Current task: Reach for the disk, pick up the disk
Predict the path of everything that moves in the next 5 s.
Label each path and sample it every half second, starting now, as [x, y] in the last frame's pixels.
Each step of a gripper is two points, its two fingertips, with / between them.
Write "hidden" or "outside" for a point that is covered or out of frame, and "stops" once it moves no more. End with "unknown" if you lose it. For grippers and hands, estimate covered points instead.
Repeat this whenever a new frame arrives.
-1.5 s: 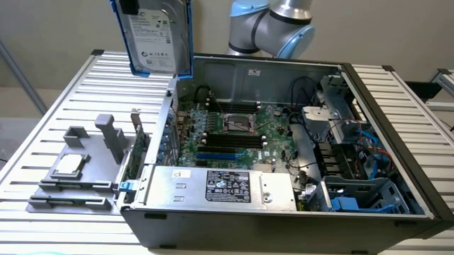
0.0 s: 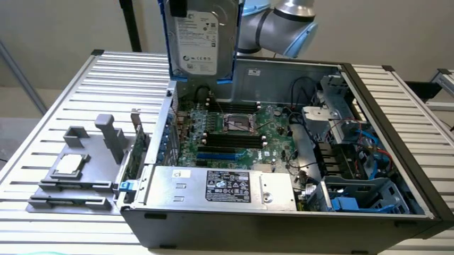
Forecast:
hard disk in blue caddy: [203, 34] [217, 38] [231, 42] [245, 45] [261, 50] [276, 54] [292, 59] [308, 64] [325, 69] [343, 75] [361, 81]
black robot gripper: [179, 16]/[180, 12] [194, 20]/[195, 15] [209, 24]/[209, 18] [224, 28]/[224, 22] [240, 32]/[239, 26] [256, 37]/[255, 31] [273, 43]/[270, 36] [290, 48]/[287, 41] [308, 55]/[304, 47] [326, 61]/[322, 53] [345, 67]/[340, 59]

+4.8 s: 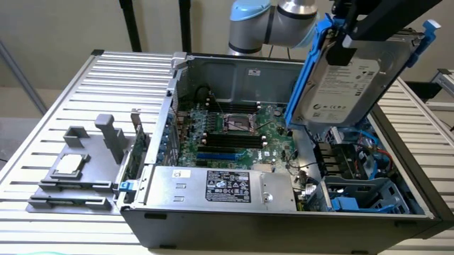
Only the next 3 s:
hard disk in blue caddy: [353, 78] [372, 85] [391, 92] [411, 99] [428, 107] [437, 112] [438, 115]
black robot gripper: [337, 64]/[332, 57] [357, 72]/[351, 63] [378, 79]/[372, 70] [402, 87]/[393, 78] [423, 96]/[413, 86] [435, 102]/[425, 92] [435, 105]/[425, 95]

